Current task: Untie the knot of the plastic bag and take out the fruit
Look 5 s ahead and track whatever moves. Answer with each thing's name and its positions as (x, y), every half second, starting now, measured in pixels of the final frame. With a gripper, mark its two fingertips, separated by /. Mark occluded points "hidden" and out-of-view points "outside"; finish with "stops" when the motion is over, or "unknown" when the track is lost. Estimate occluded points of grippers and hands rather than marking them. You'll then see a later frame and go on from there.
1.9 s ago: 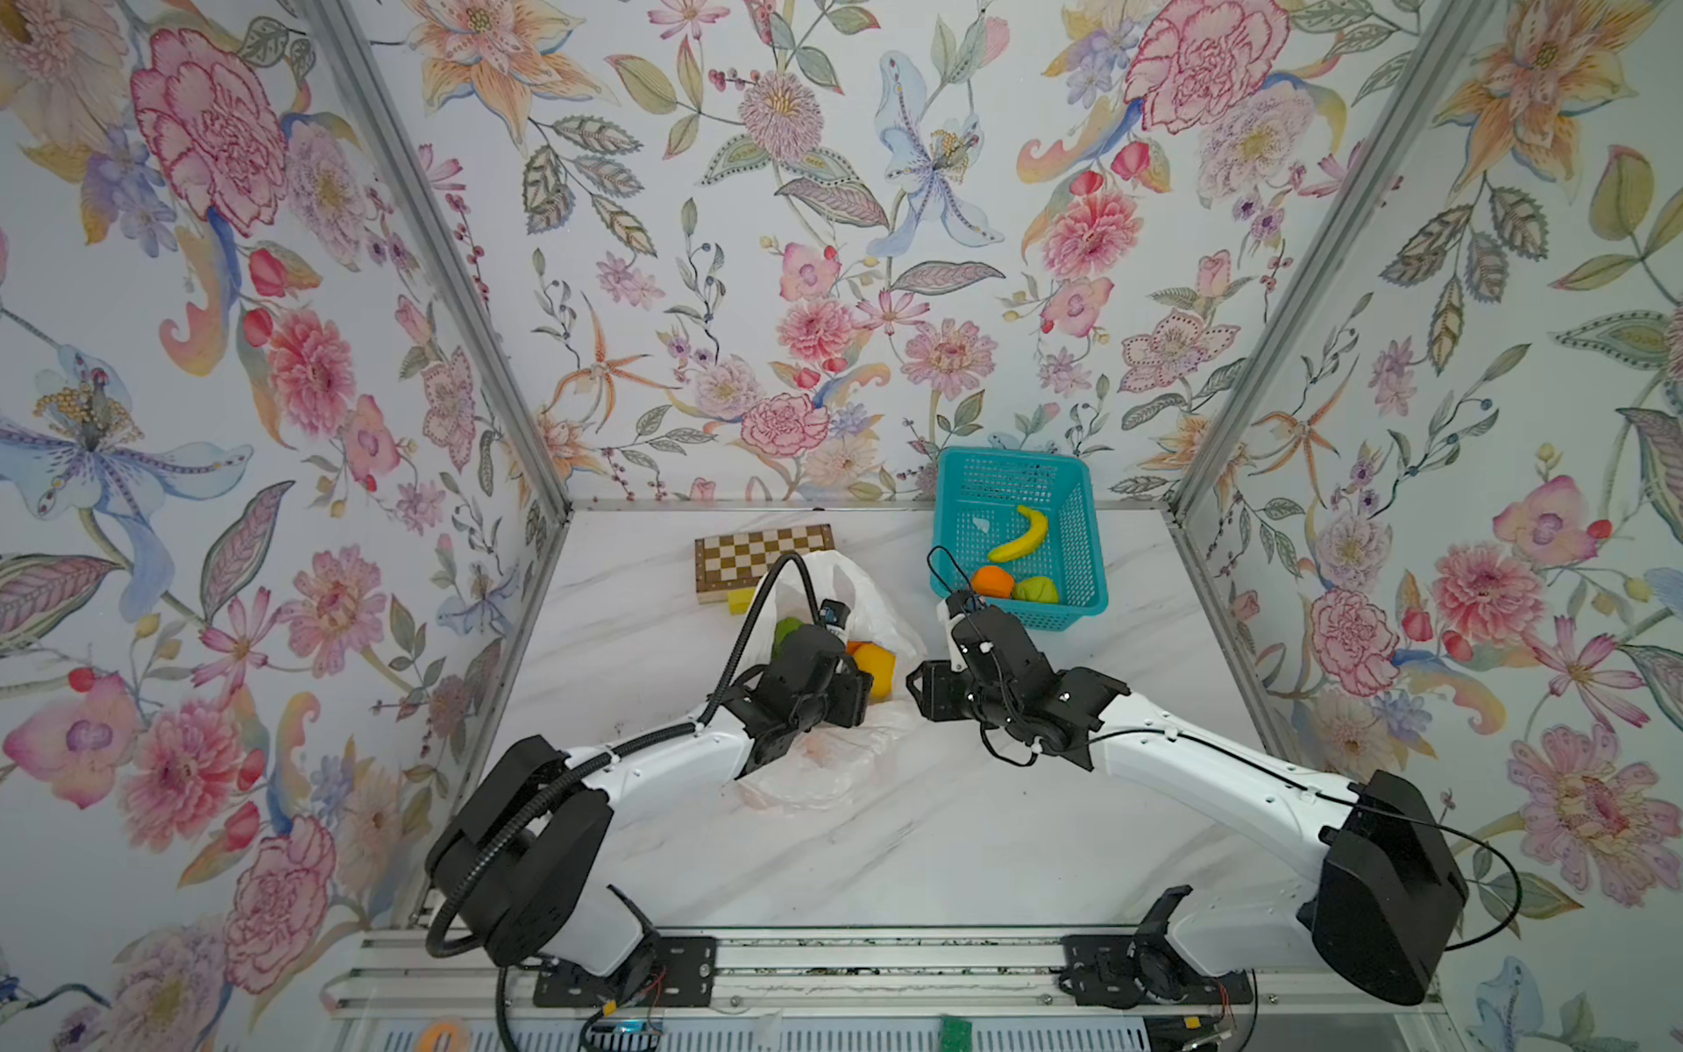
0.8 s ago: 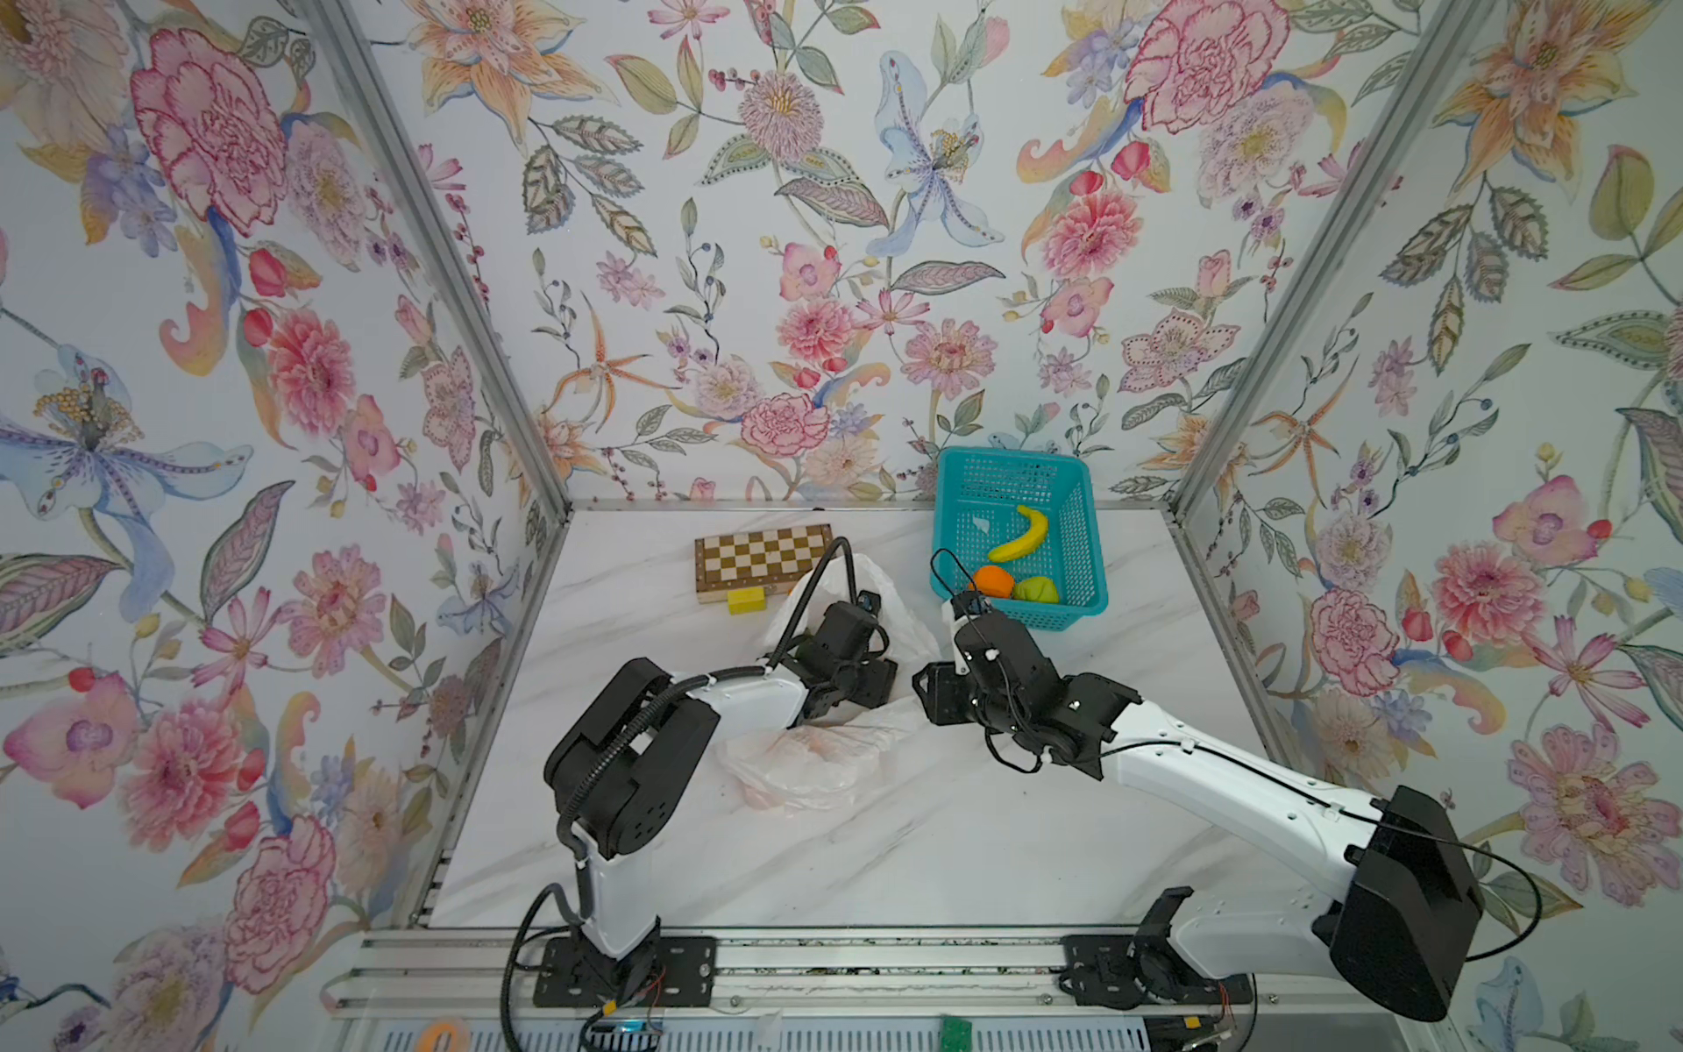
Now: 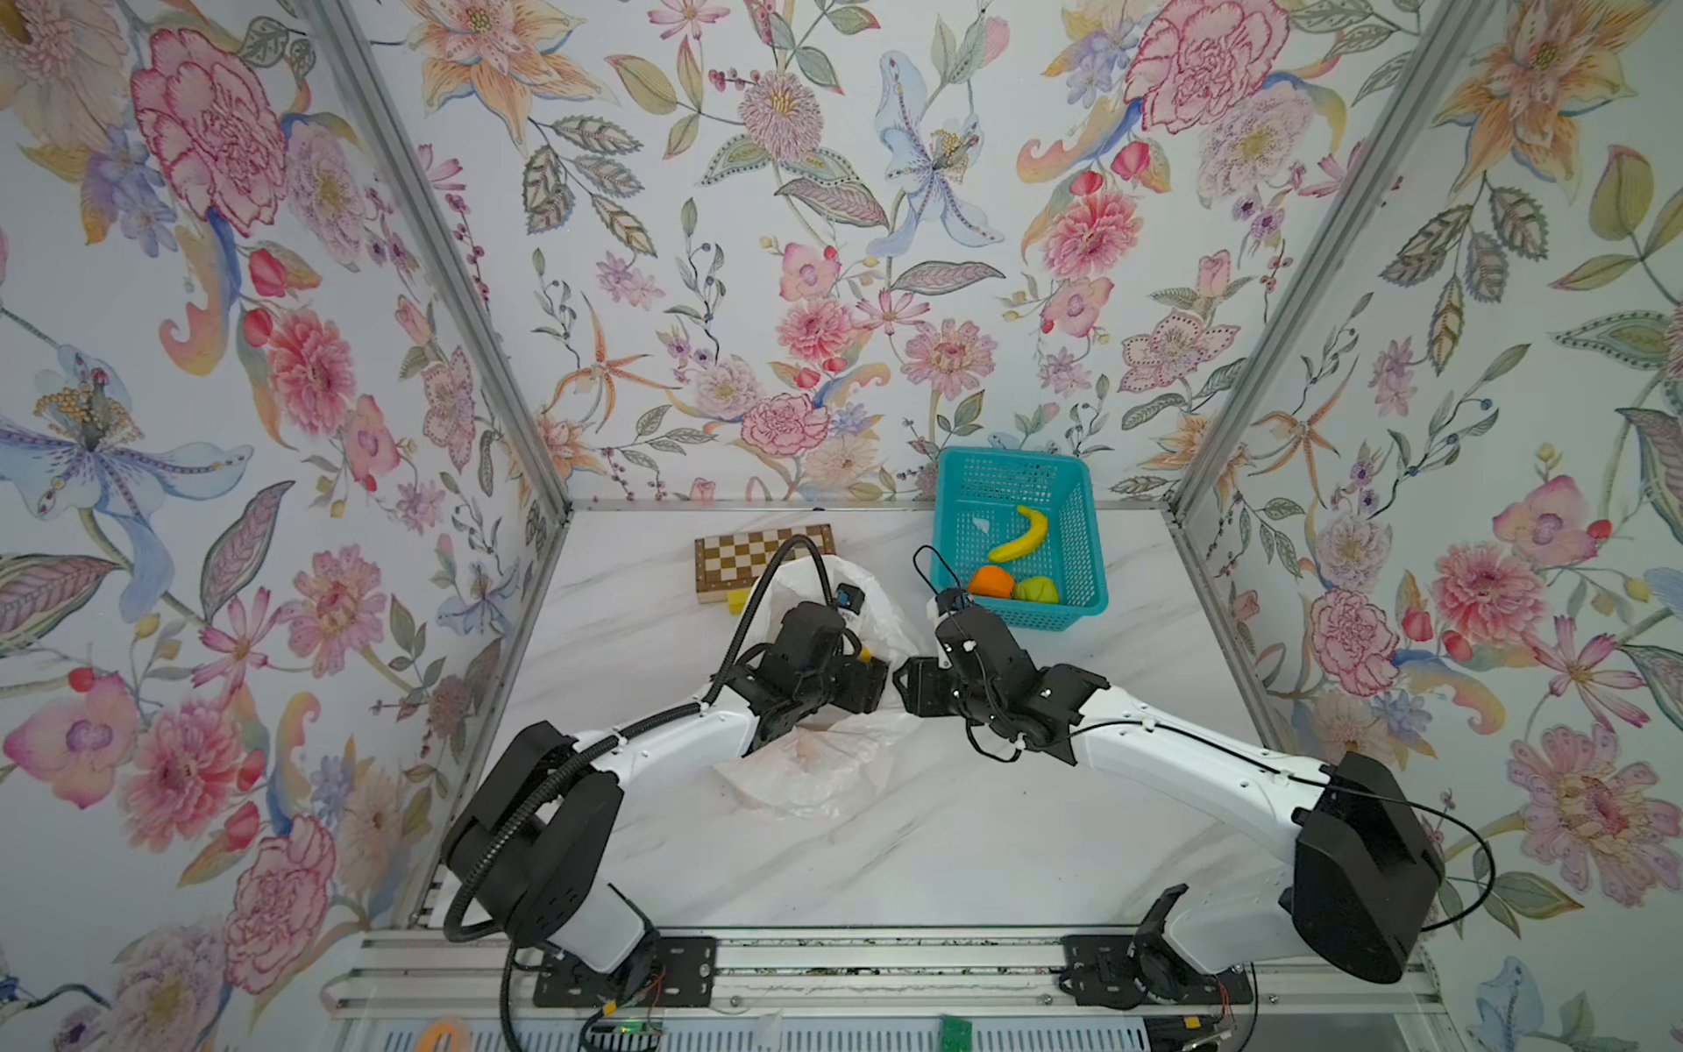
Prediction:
white plastic bag: (826, 681) (837, 681) (841, 683) (854, 684) (854, 684) (852, 684) (853, 682) (857, 673) stops
round yellow fruit: (863, 668) (854, 675) (852, 682) (867, 669) (870, 666) (868, 668) (867, 662) (875, 633) (881, 604) (871, 608) (870, 623)
orange: hidden hidden hidden (865, 700) (865, 700) (865, 699) (867, 695) (873, 683) stops
red and green dragon fruit: hidden hidden hidden (831, 723) (831, 723) (831, 723) (832, 721) (839, 709) (848, 695) (853, 690) (867, 700)
robot's left gripper: (850, 657)/(891, 672) (837, 670)/(878, 688) (834, 674)/(872, 702) (854, 647)/(886, 690) (861, 643)/(889, 690) (861, 642)/(889, 689) (863, 641)/(890, 689) (852, 628)/(894, 693) (842, 634)/(889, 695) (839, 607)/(889, 668) (860, 594)/(893, 638)
robot's right gripper: (895, 677)/(927, 676) (930, 655)/(938, 656) (913, 668)/(938, 672) (933, 620)/(973, 626) (878, 657)/(915, 653) (857, 649)/(896, 644) (853, 650)/(882, 647) (863, 628)/(887, 630) (874, 579)/(892, 588) (862, 583)/(876, 592) (845, 604)/(864, 614)

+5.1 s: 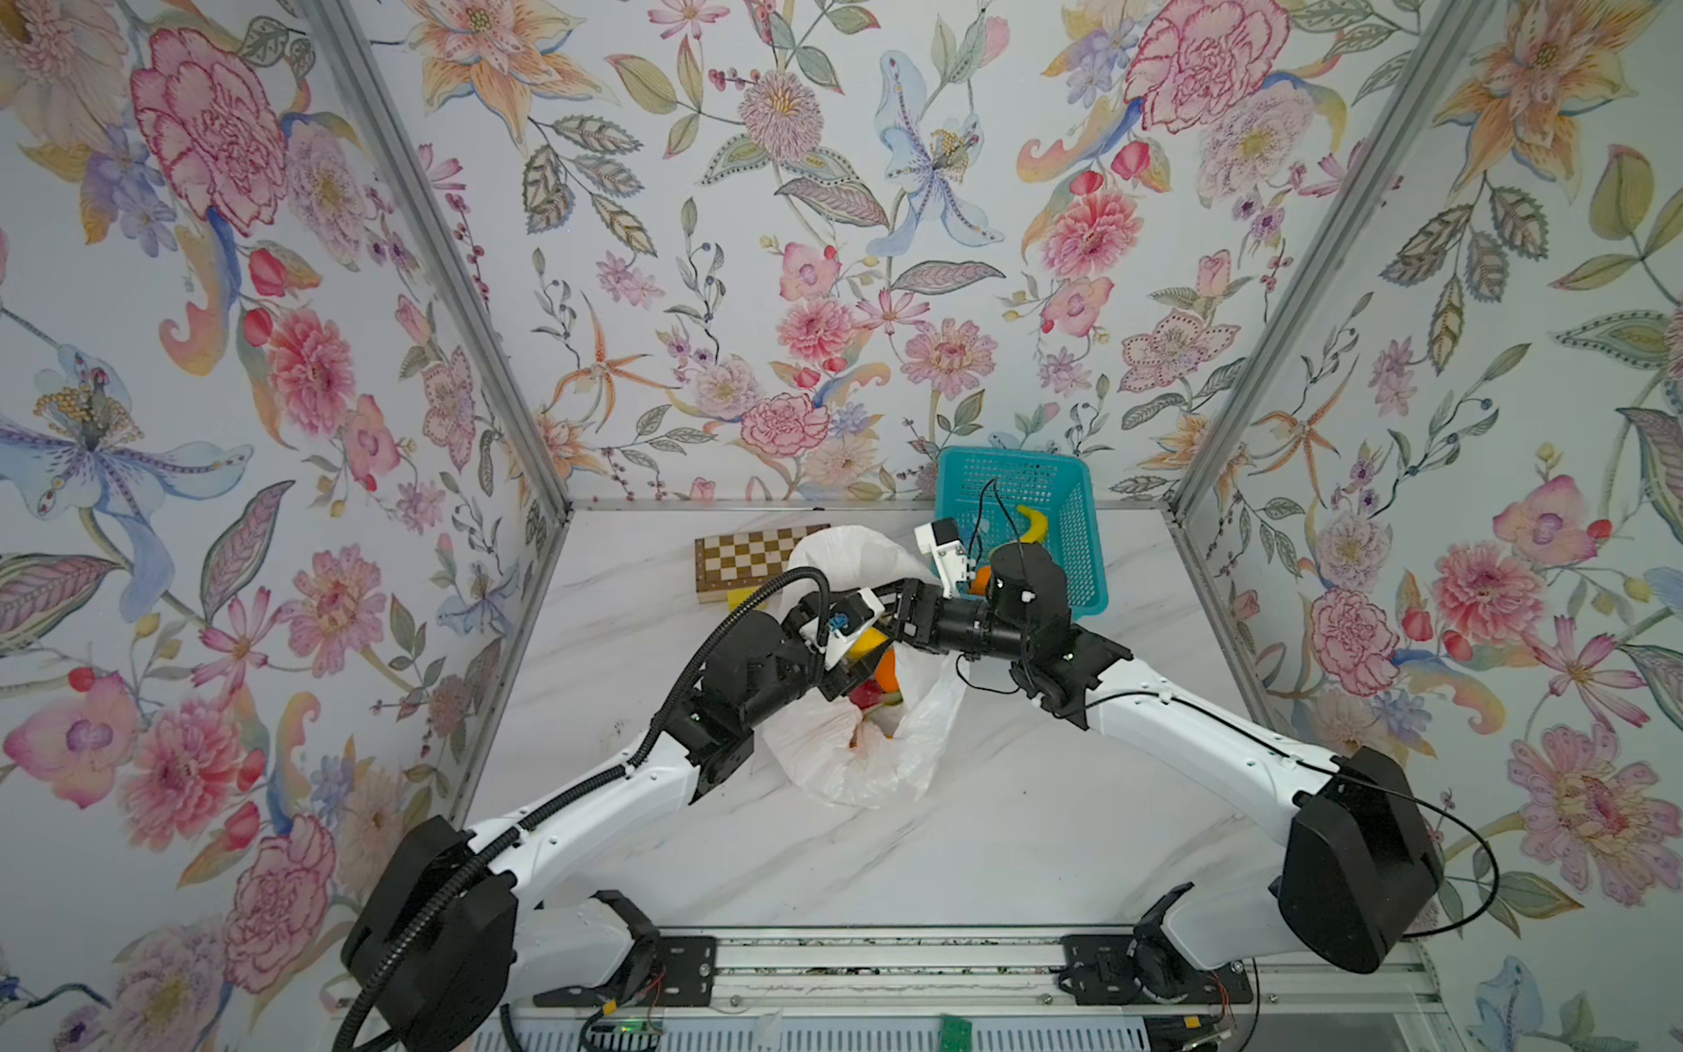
white plastic bag: (863, 665) (897, 673) (905, 672) (913, 671) (907, 681) (902, 692) (897, 702) (902, 692) (897, 692) (878, 702) (881, 714)
round yellow fruit: (870, 626) (889, 615) (940, 571) (1020, 508) (1029, 527) (1038, 546) (1047, 565) stops
orange: (881, 671) (928, 663) (930, 664) (931, 665) (921, 676) (912, 686) (902, 697) (905, 705) stops
robot's left gripper: (861, 594)/(894, 638) (886, 580)/(915, 631) (884, 564)/(927, 638) (897, 592)/(946, 655) (900, 634)/(942, 657) (869, 678)/(911, 699) (829, 730)/(873, 756) (826, 690)/(871, 717) (877, 675)/(903, 725) (893, 676)/(907, 735) (913, 674)/(922, 727)
robot's right gripper: (847, 603)/(870, 614) (869, 591)/(893, 596) (890, 583)/(907, 588) (1021, 486)/(1045, 500) (1031, 498)/(1061, 510) (1035, 552)/(1066, 557) (1023, 554)/(1076, 561) (1011, 524)/(1072, 534) (972, 667)/(1021, 690) (919, 724)/(951, 734) (964, 732)/(978, 735)

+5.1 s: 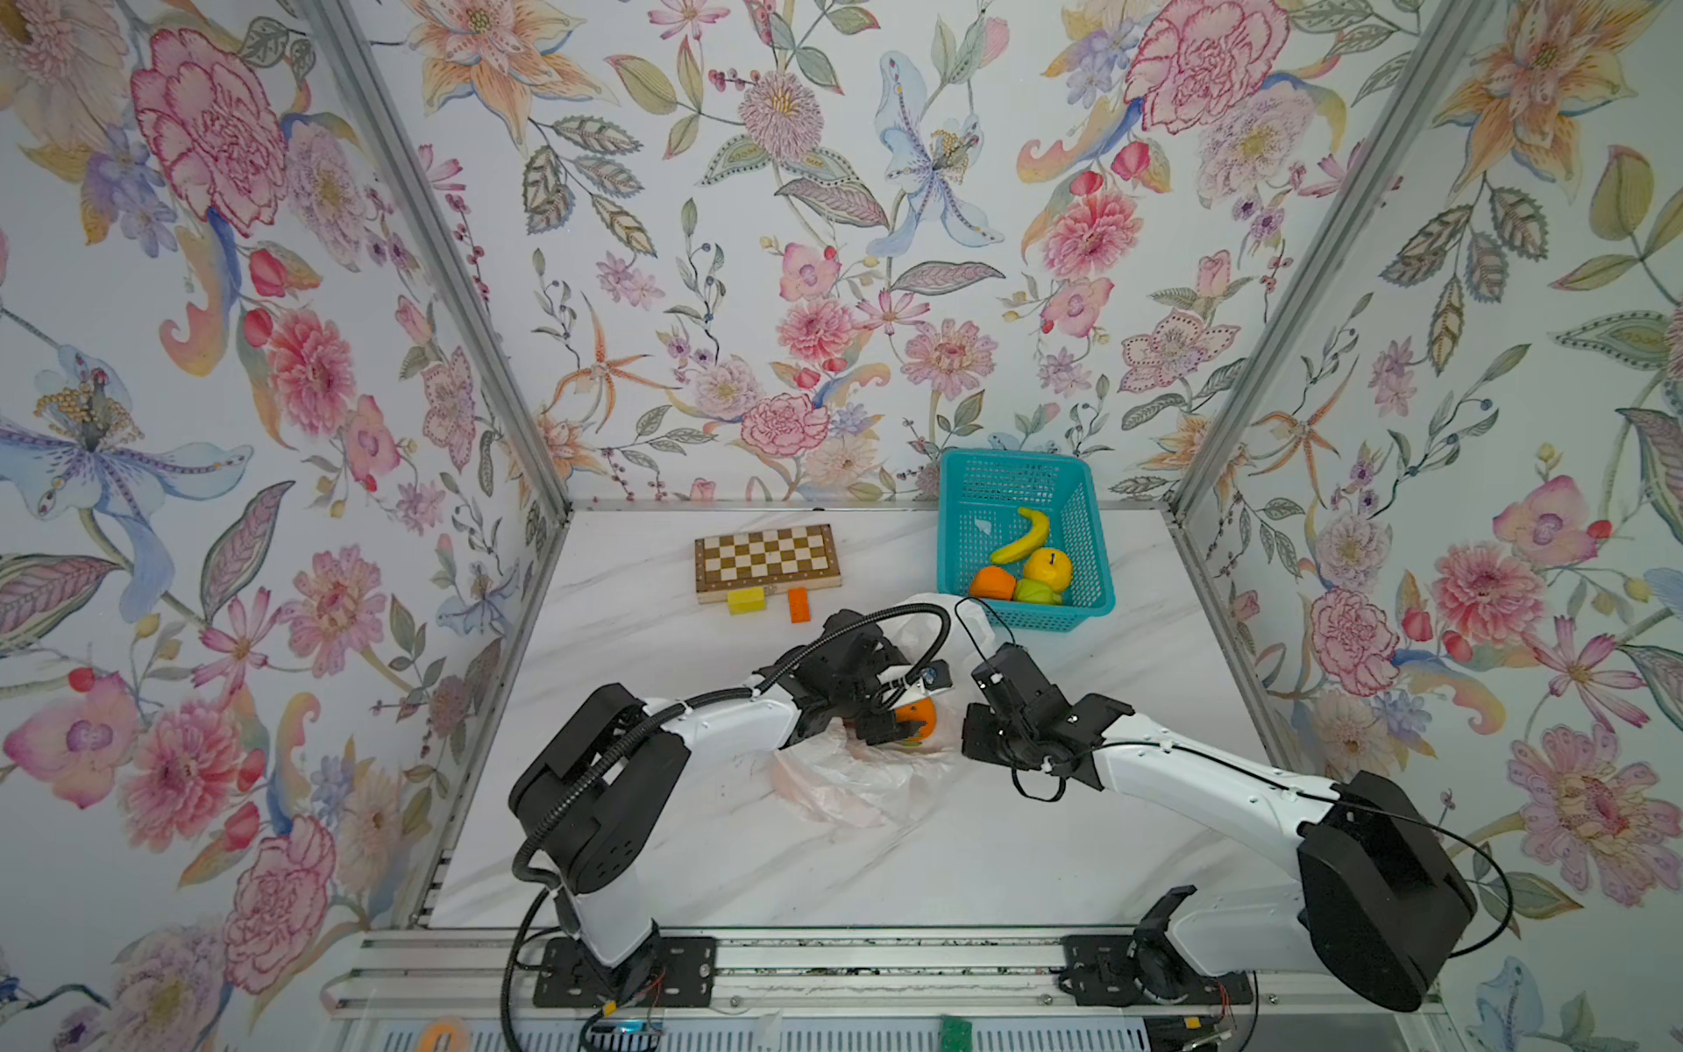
orange: (913, 715) (915, 713) (920, 706) (916, 714) (918, 715) (918, 713) (925, 683) (931, 653) (936, 645) (936, 642) (988, 582)
robot's left gripper: (915, 673)/(924, 725) (913, 680)/(924, 724) (924, 681)/(932, 710) (919, 694)/(926, 720) (916, 696)/(926, 745) (912, 704)/(921, 744) (916, 672)/(930, 714) (926, 629)/(943, 674) (936, 620)/(952, 668) (939, 618)/(955, 668) (912, 584)/(950, 657)
robot's right gripper: (965, 735)/(980, 738) (972, 736)/(988, 739) (970, 725)/(989, 729) (974, 719)/(996, 725) (971, 710)/(996, 720) (971, 711)/(995, 721) (965, 710)/(993, 721) (984, 645)/(1025, 668) (943, 618)/(975, 634) (924, 630)/(942, 636) (968, 582)/(987, 590)

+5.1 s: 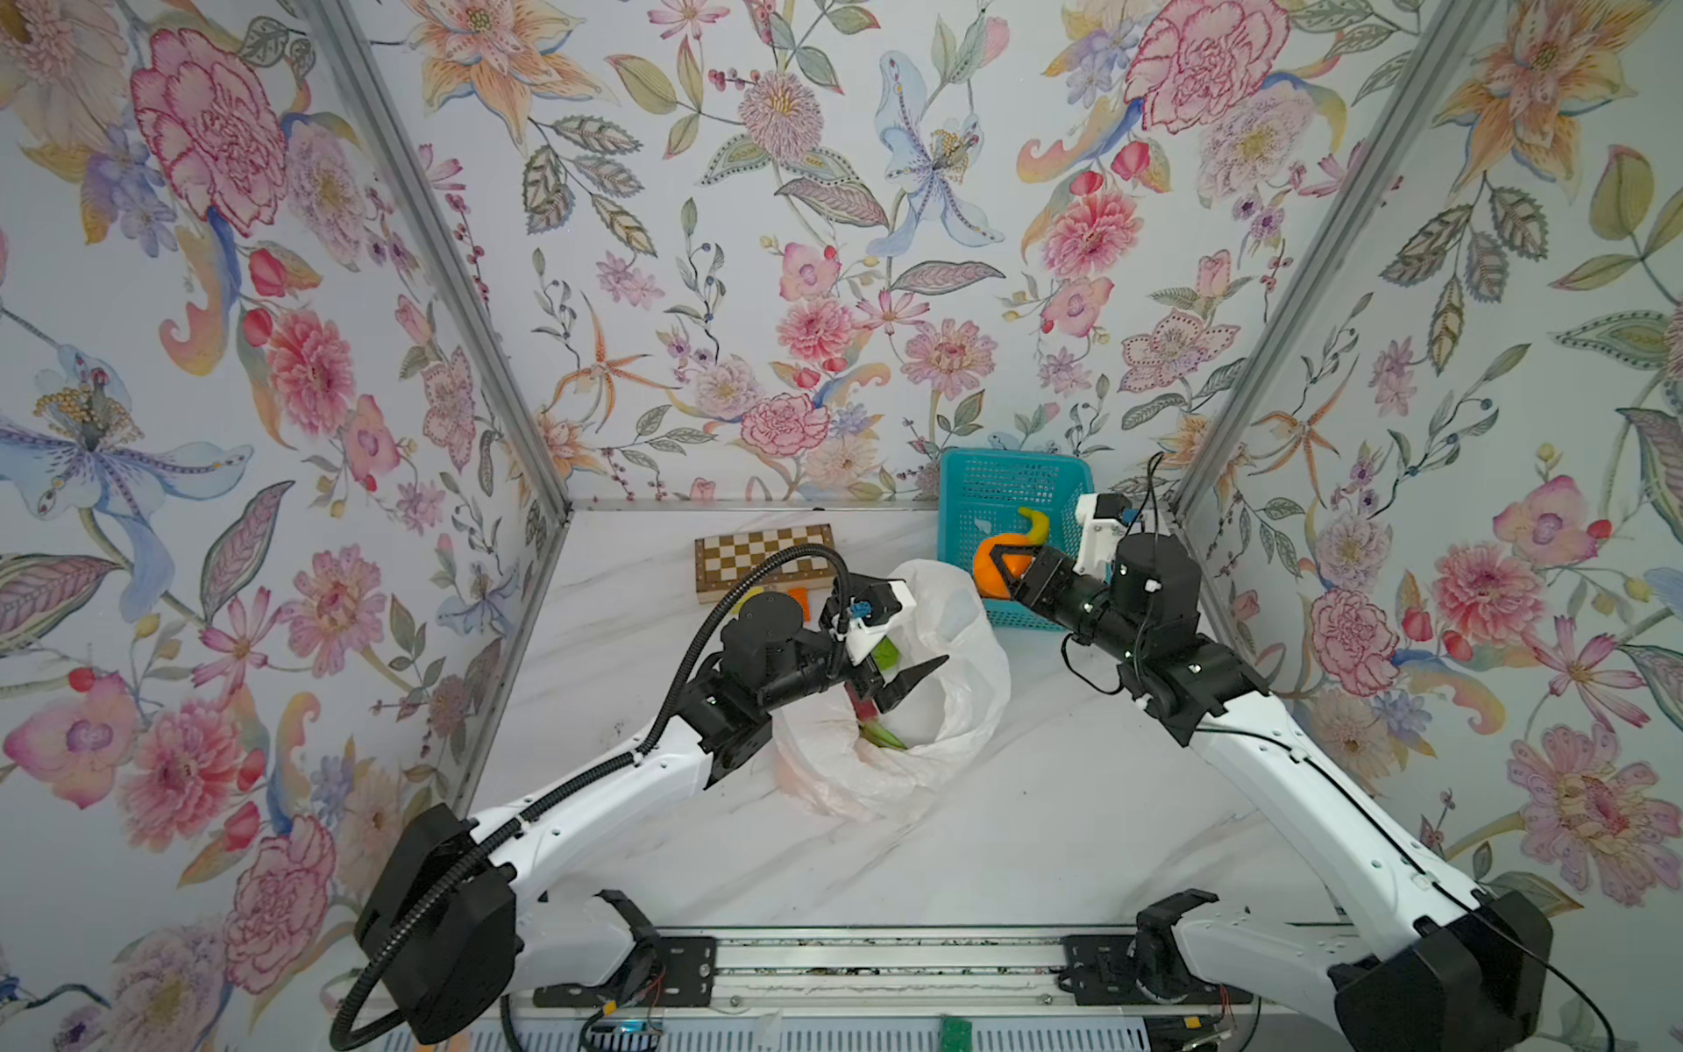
orange: (1002, 565) (992, 550) (982, 534) stops
robot's left gripper: (906, 587)/(947, 659) (899, 600)/(948, 656) (909, 611)/(964, 658) (914, 617)/(972, 664) (894, 645)/(950, 690) (880, 644)/(926, 675) (870, 649)/(913, 678) (845, 628)/(895, 658) (855, 640)/(887, 659) (869, 629)/(905, 646) (870, 644)/(907, 662)
robot's right gripper: (995, 550)/(1015, 562) (1009, 489)/(1027, 503) (976, 505)/(992, 519) (959, 518)/(982, 538) (986, 471)/(1024, 493) (1007, 521)/(1063, 533) (965, 640)/(1024, 645) (965, 640)/(1025, 646) (966, 642)/(1027, 650) (937, 652)/(992, 660) (935, 649)/(984, 660)

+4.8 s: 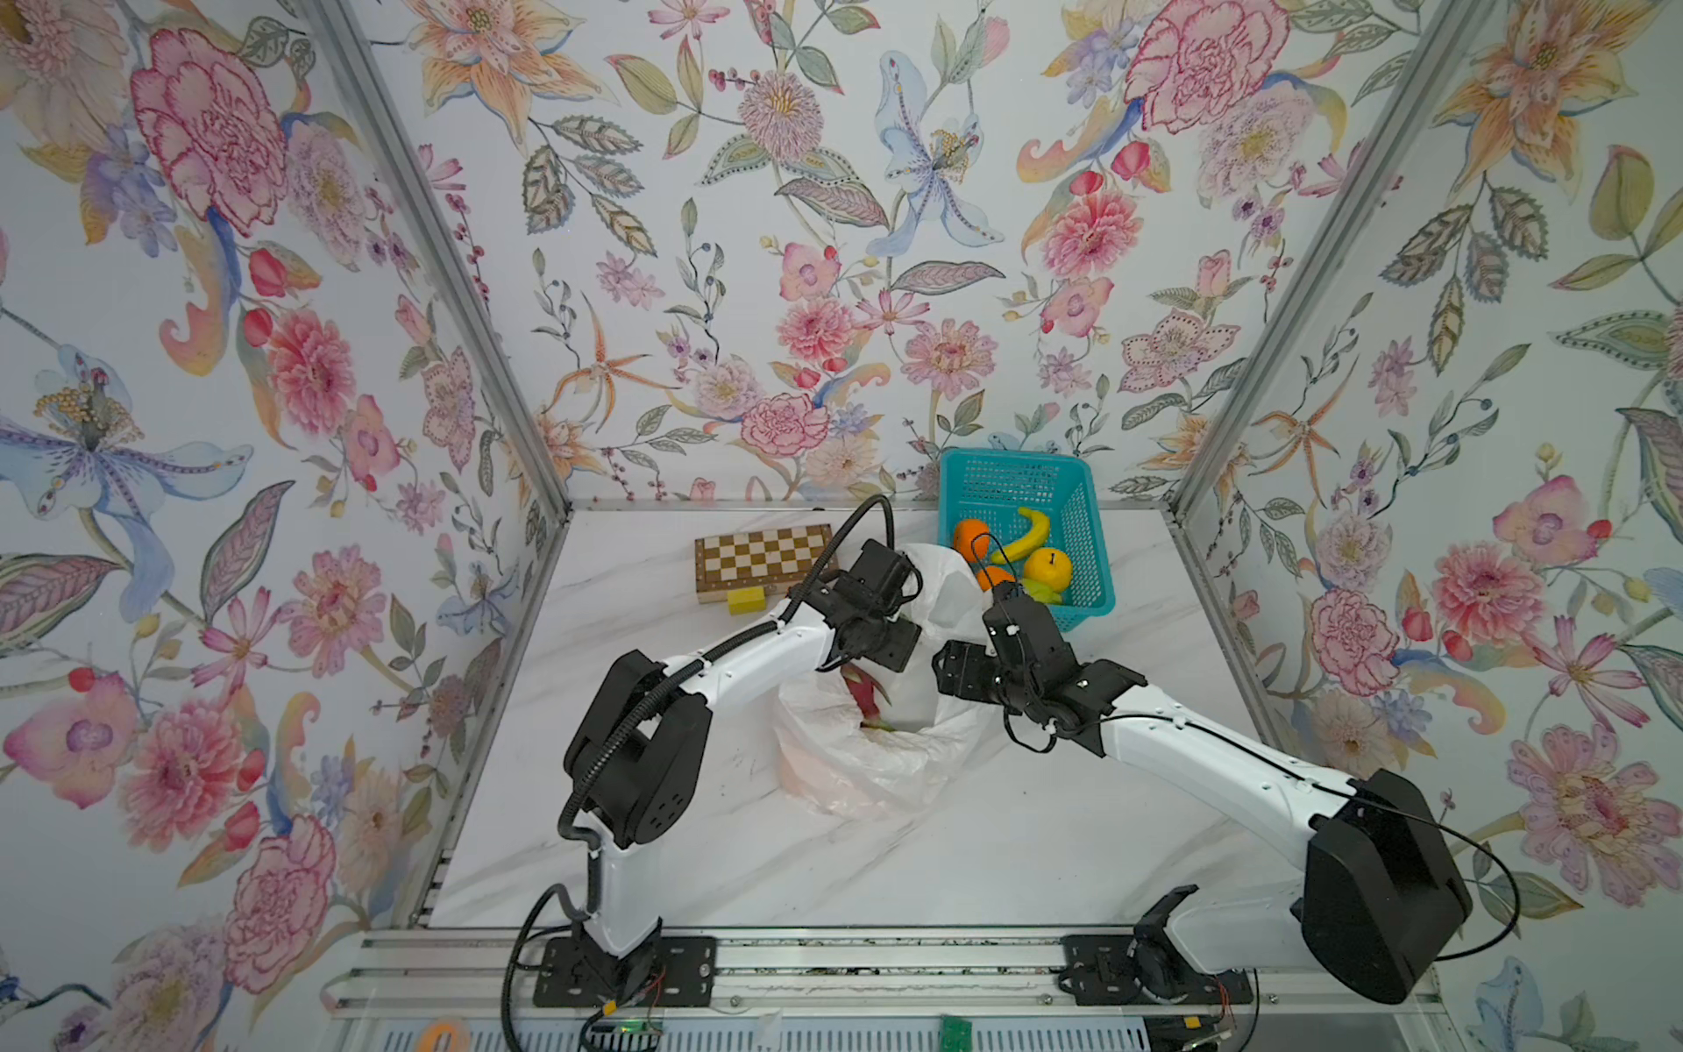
green apple: hidden (897, 652) (915, 651) (928, 644) (931, 650) (991, 579) (1015, 519) (1017, 509) (1006, 522) stops
robot's left gripper: (873, 629)/(910, 646) (881, 652)/(915, 674) (913, 636)/(937, 672) (937, 620)/(954, 667) (944, 628)/(960, 677) (923, 581)/(960, 656) (919, 536)/(971, 596) (887, 491)/(947, 539) (868, 510)/(934, 531) (857, 556)/(930, 568) (862, 594)/(926, 601)
robot's right gripper: (934, 661)/(984, 669) (931, 647)/(981, 661) (956, 620)/(999, 643) (936, 626)/(966, 643) (919, 642)/(938, 650) (980, 563)/(1003, 578) (1010, 499)/(1038, 521) (1005, 482)/(1030, 503) (990, 515)/(1012, 538) (994, 497)/(1025, 533) (1031, 473)/(1069, 513)

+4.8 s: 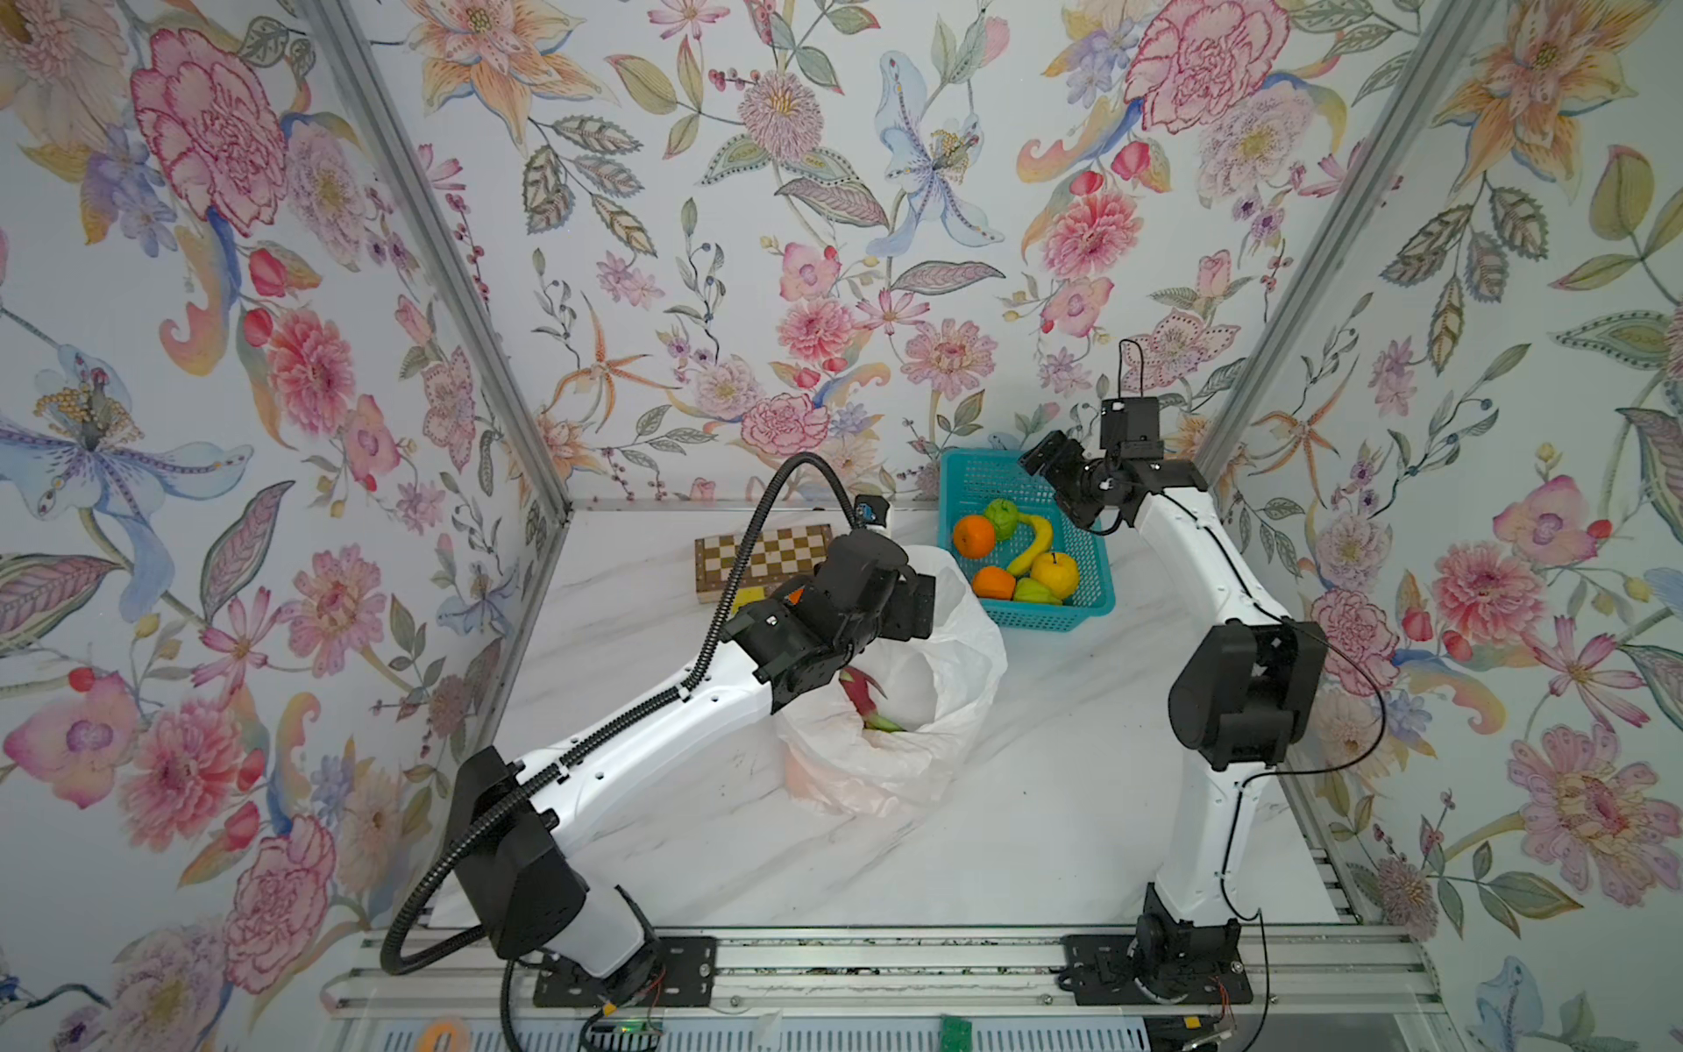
robot's left gripper: (862, 577)/(931, 586) (849, 623)/(907, 625) (788, 721)/(838, 720) (755, 758)/(805, 751) (845, 657)/(883, 645) (885, 674)/(924, 666) (811, 682)/(874, 669) (805, 685)/(868, 667) (815, 677)/(878, 668) (828, 671)/(874, 669) (838, 641)/(889, 635)
robot's right gripper: (1020, 460)/(1055, 499) (1021, 537)/(1064, 572) (922, 685)/(973, 683) (894, 767)/(942, 747) (940, 667)/(995, 669) (1004, 663)/(1061, 681) (1014, 669)/(1072, 688) (1011, 670)/(1069, 690) (1011, 668)/(1069, 688) (1011, 658)/(1069, 678) (995, 649)/(1051, 666)

